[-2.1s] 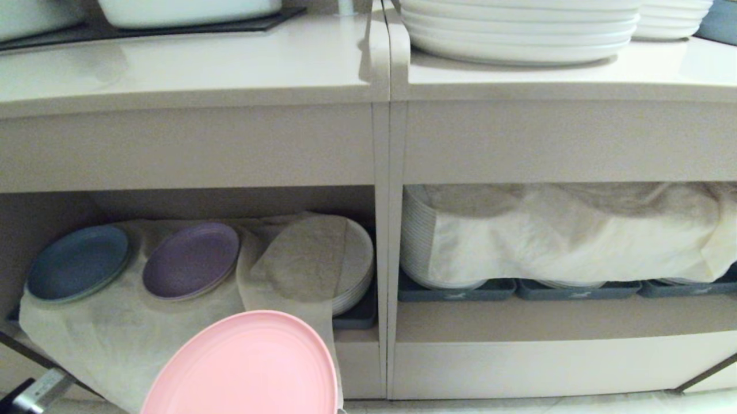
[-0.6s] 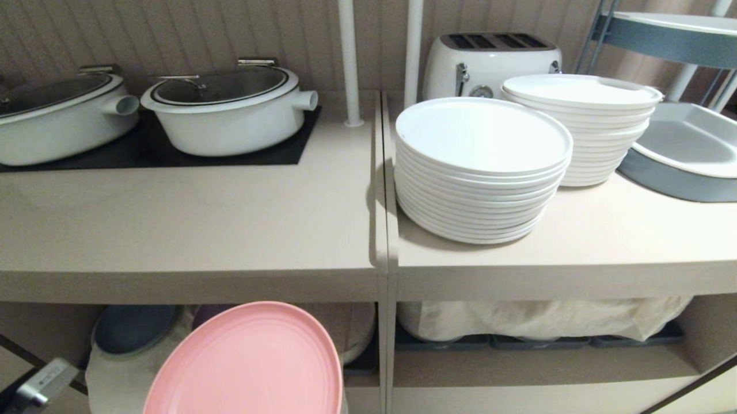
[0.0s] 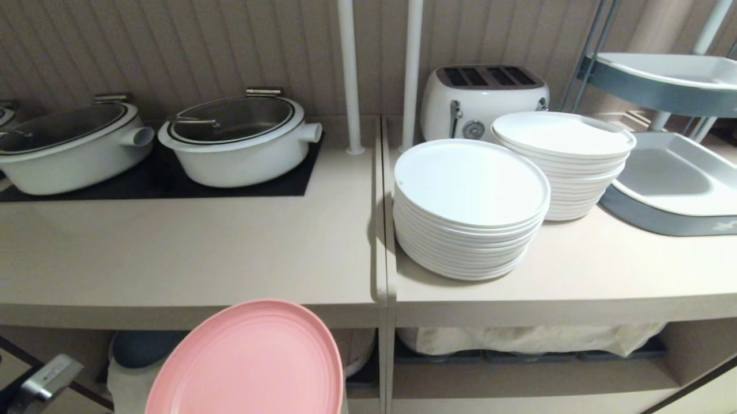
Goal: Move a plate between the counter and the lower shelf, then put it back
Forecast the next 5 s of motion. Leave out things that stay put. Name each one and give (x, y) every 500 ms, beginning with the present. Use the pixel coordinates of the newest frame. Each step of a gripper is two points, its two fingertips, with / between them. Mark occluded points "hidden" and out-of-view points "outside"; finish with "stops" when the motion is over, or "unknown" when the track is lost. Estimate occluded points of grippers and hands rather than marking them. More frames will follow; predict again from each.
pink plate: (243, 399) (243, 397) (243, 396) (243, 390) (244, 385) (244, 381) stops

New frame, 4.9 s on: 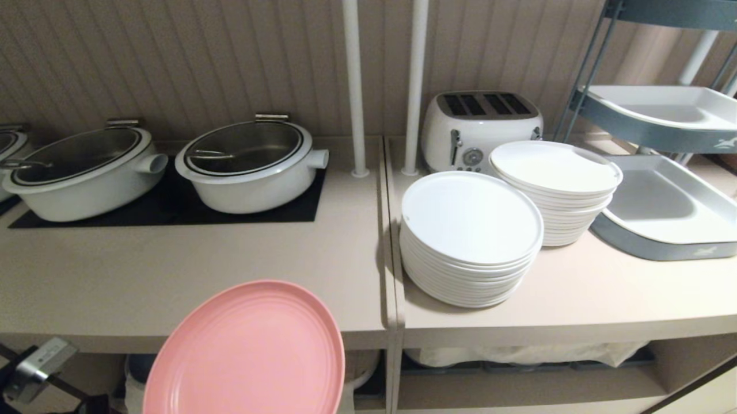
pink plate: (243, 378) (243, 378) (243, 378) (244, 372) (250, 355) (261, 336) (287, 305) (296, 291) (305, 283) (312, 280) (320, 271)
robot's left gripper: outside outside outside outside outside (195, 380)/(198, 377) (227, 332)/(231, 330) (242, 314)/(245, 312) (256, 303)/(258, 301) (266, 299)/(269, 297) (279, 291)/(281, 289)

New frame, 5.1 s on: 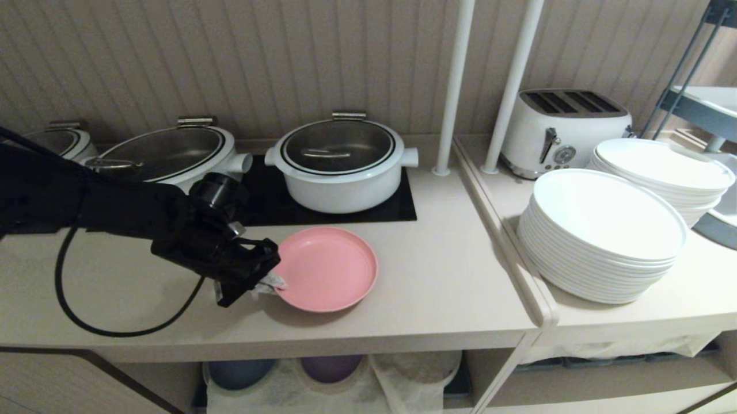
pink plate: (322, 269) (333, 270) (336, 273) stops
robot's left gripper: (282, 290)/(285, 288) (293, 292)/(295, 289) (295, 294)/(297, 292) (296, 294)/(298, 292) (284, 302)/(309, 280) (273, 302)/(309, 270) (257, 290)/(299, 255) (238, 293)/(276, 262) (212, 273)/(213, 272) (150, 289)/(152, 288) (90, 343)/(93, 342)

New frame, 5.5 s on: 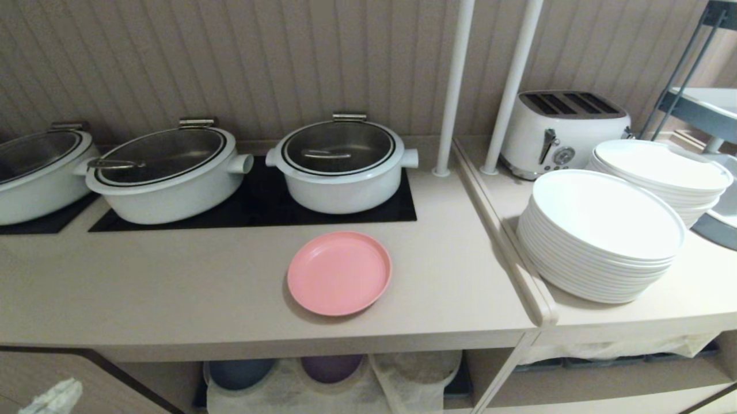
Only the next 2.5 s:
robot's left gripper: (74, 388)/(77, 388) outside outside stops

